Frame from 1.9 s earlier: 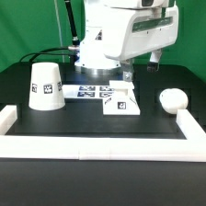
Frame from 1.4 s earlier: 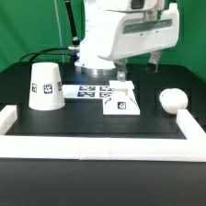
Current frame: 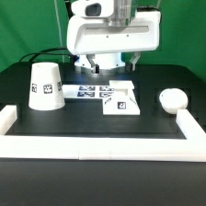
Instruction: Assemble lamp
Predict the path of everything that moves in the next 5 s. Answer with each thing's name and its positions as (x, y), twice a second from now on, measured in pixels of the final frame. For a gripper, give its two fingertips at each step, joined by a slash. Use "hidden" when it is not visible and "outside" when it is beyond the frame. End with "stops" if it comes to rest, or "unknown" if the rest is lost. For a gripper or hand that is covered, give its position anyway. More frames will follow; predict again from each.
white lamp base: (121, 100) (121, 100) (121, 100) (121, 100) (121, 100) (121, 100) (121, 100) (124, 105) (139, 118) (146, 122) (160, 127)
gripper: (98, 73)/(127, 70) (99, 73)/(129, 71) (103, 78)/(132, 77) (108, 82)/(137, 81) (107, 87)/(136, 86) (108, 88)/(133, 87) (110, 88)/(132, 87) (111, 91)/(135, 90) (127, 104)/(153, 102) (130, 106)/(156, 104) (147, 113)/(174, 110)

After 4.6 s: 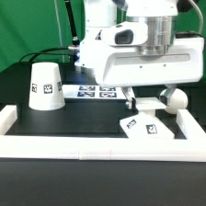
white lamp base: (147, 122) (163, 128) (166, 128) stops
gripper: (132, 106)/(158, 104) (150, 114)/(178, 111) (152, 114)/(182, 112) (150, 114)/(184, 112) (147, 113)/(186, 111) (154, 85)/(189, 82) (159, 84)/(193, 81) (159, 86)/(191, 85) (160, 84)/(191, 84) (163, 89)/(194, 88) (164, 91)/(194, 90)

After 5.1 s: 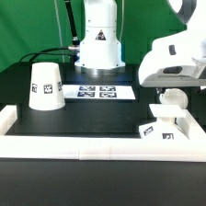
white lamp bulb: (173, 101) (173, 101) (173, 101) (173, 101) (174, 95) (174, 86) (174, 67) (177, 61) (179, 43) (175, 54) (172, 59)
gripper: (164, 92)/(194, 91) (161, 98)/(191, 97) (158, 102)/(187, 101) (157, 103)/(185, 102) (160, 103)/(183, 102) (160, 85)/(186, 84) (159, 70)/(186, 68) (161, 63)/(190, 61) (162, 40)/(194, 38) (160, 51)/(192, 48) (157, 55)/(189, 53)

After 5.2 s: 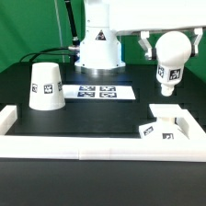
white lamp bulb: (172, 60) (171, 65) (170, 70) (172, 74) (173, 79) (172, 82) (171, 82) stops
gripper: (156, 58)/(188, 56) (154, 65)/(186, 63) (153, 67)/(186, 65) (154, 70)/(186, 68) (158, 76)/(189, 74) (156, 80)/(187, 78) (155, 80)/(189, 78) (153, 80)/(190, 78) (151, 74)/(189, 73) (152, 74)/(189, 73) (151, 75)/(189, 71)

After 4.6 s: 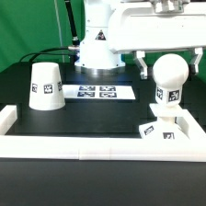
white lamp base: (166, 128) (166, 128) (166, 128) (166, 128) (167, 127) (168, 128) (169, 130) stops
gripper: (151, 77)/(188, 75) (152, 75)/(189, 70) (150, 79)/(188, 74) (153, 79)/(184, 75) (151, 78)/(185, 76) (149, 75)/(182, 77) (160, 75)/(185, 80) (162, 74)/(189, 81) (158, 78)/(196, 81) (154, 80)/(196, 79) (154, 82)/(191, 78)

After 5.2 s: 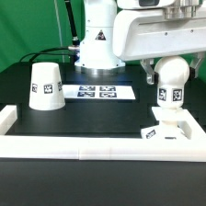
gripper: (156, 82)/(188, 78) (157, 82)/(187, 78) (157, 81)/(191, 80) (159, 80)/(192, 82) (165, 79)/(189, 84) (167, 79)/(188, 86) (159, 79)/(195, 84) (153, 82)/(195, 81) (151, 85)/(191, 80) (154, 84)/(188, 80) (155, 83)/(189, 82)

